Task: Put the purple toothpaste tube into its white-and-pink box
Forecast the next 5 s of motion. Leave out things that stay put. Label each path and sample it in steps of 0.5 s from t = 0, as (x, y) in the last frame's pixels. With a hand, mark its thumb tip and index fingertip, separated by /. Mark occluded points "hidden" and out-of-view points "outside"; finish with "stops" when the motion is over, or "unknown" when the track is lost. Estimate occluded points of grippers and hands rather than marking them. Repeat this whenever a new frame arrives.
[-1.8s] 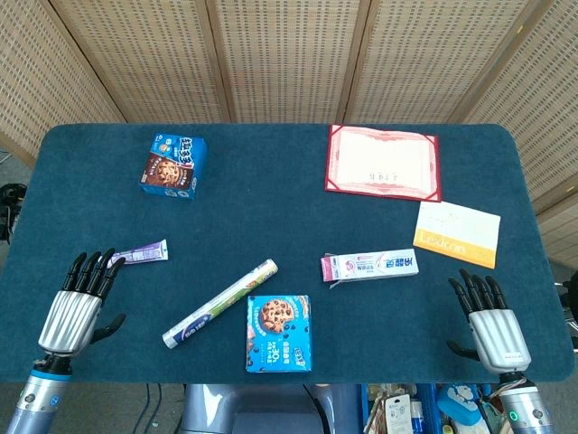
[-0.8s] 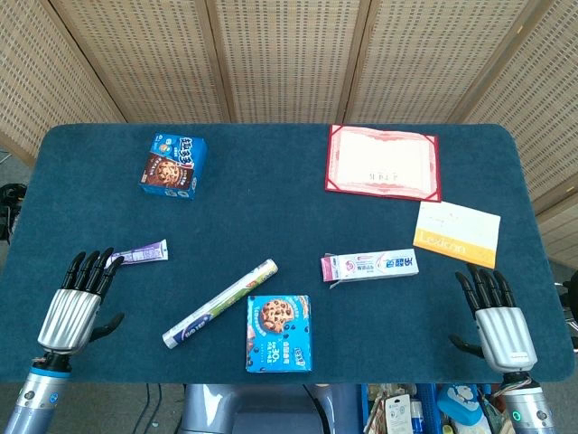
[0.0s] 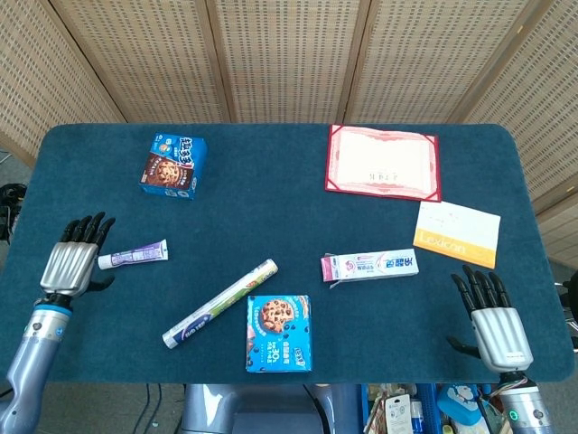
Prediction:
purple toothpaste tube: (135, 255) (135, 255) (135, 255) (135, 255) (136, 257) (137, 259) (137, 247) (146, 239) (154, 238) (154, 234) (152, 233)
left robot hand: (114, 277)/(115, 219) (114, 268)/(117, 223) (120, 271)/(121, 236) (124, 272)/(125, 245) (128, 272)/(128, 250) (129, 272)/(128, 253) (131, 260)/(128, 244) (140, 251)/(135, 236) (146, 249)/(141, 234) (146, 245)/(141, 231) (144, 243)/(137, 231)
right robot hand: (447, 337)/(452, 275) (449, 336)/(453, 273) (450, 336)/(455, 272) (451, 335)/(456, 272) (452, 335)/(458, 272) (452, 334)/(460, 271) (452, 334)/(460, 271) (451, 334)/(458, 271) (439, 329)/(442, 267) (411, 309)/(405, 247) (393, 298)/(384, 239)

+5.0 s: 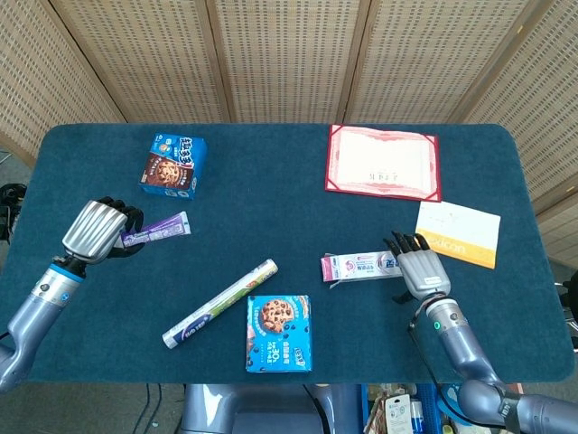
purple toothpaste tube: (152, 233) (152, 233) (152, 233) (154, 233) (159, 235) (170, 238) (192, 246) (208, 251) (216, 253) (223, 257) (231, 261)
white-and-pink toothpaste box: (370, 266) (370, 266) (369, 269) (364, 271) (354, 267) (346, 265) (338, 265) (330, 265) (322, 267) (317, 269) (314, 271)
left robot hand: (144, 243)/(137, 231) (145, 243)/(138, 231) (145, 243)/(139, 231) (146, 243)/(140, 231) (151, 245)/(145, 232) (161, 249)/(155, 235) (182, 256)/(177, 242) (198, 261)/(193, 246) (206, 263)/(201, 248) (214, 266)/(208, 252) (221, 270)/(216, 255)
right robot hand: (393, 298)/(384, 239) (384, 296)/(375, 239) (376, 293)/(369, 246) (369, 288)/(367, 254) (356, 284)/(360, 250) (346, 283)/(351, 248) (338, 283)/(343, 248) (329, 284)/(335, 248) (321, 287)/(327, 250) (316, 289)/(322, 252) (313, 291)/(320, 253)

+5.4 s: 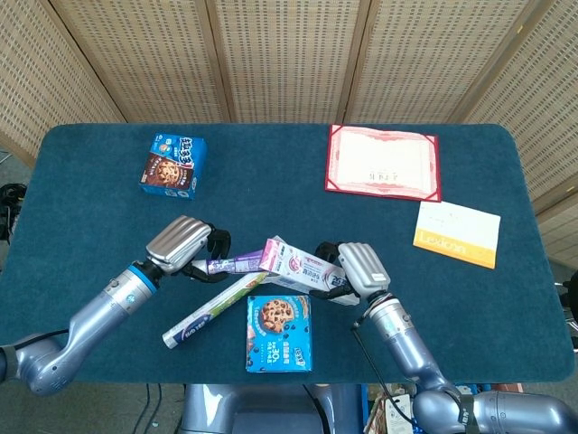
purple toothpaste tube: (238, 264) (246, 265) (250, 266) (248, 266) (242, 263) (238, 268) (235, 270) (238, 269) (243, 267) (247, 269) (250, 272)
left robot hand: (228, 273)/(223, 258) (235, 274)/(231, 259) (242, 276)/(236, 261) (243, 276)/(238, 260) (238, 272)/(232, 257) (233, 278)/(228, 262) (227, 280)/(223, 263) (230, 278)/(227, 261) (238, 275)/(234, 259) (245, 277)/(239, 261) (248, 282)/(243, 265)

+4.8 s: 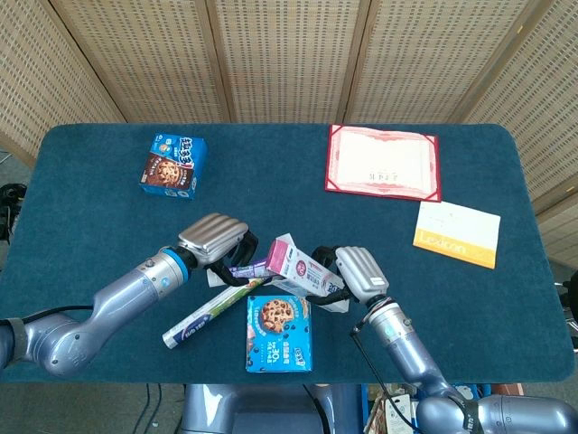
purple toothpaste tube: (251, 271) (249, 273) (248, 272) (252, 276) (257, 270) (271, 270) (279, 274) hidden hidden hidden hidden
white-and-pink toothpaste box: (309, 276) (310, 274) (307, 275) (304, 277) (303, 276) (302, 277) (302, 278) (303, 275) (325, 273) (368, 276) (393, 293)
left robot hand: (248, 281)/(244, 264) (248, 283)/(243, 266) (248, 279)/(243, 263) (255, 282)/(248, 266) (260, 276)/(256, 260) (265, 274)/(259, 252) (271, 278)/(274, 241) (266, 278)/(283, 241) (249, 261)/(271, 237) (197, 256)/(217, 231) (163, 282)/(179, 257)
right robot hand: (306, 297)/(312, 258) (308, 295)/(314, 255) (305, 297)/(312, 257) (303, 298)/(310, 258) (302, 298)/(309, 258) (299, 300)/(306, 258) (300, 300)/(305, 259) (301, 298)/(308, 257) (322, 294)/(329, 255) (370, 296)/(375, 260) (398, 311)/(402, 275)

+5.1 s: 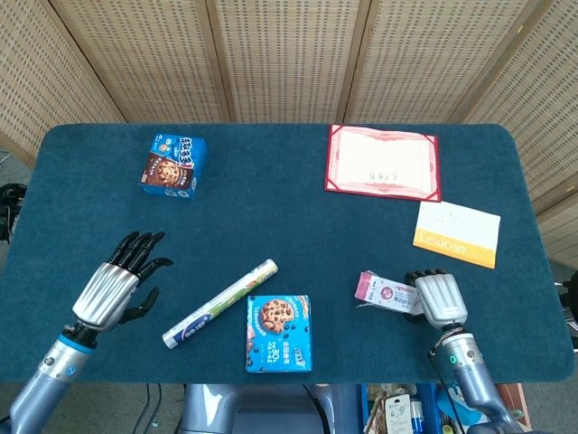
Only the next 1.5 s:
left robot hand: (157, 288)/(172, 263) (142, 293)/(155, 263) (130, 296)/(141, 258) (121, 297)/(129, 254)
right robot hand: (403, 314)/(406, 278) (405, 324)/(405, 265) (406, 324)/(404, 263) (411, 328)/(409, 266)

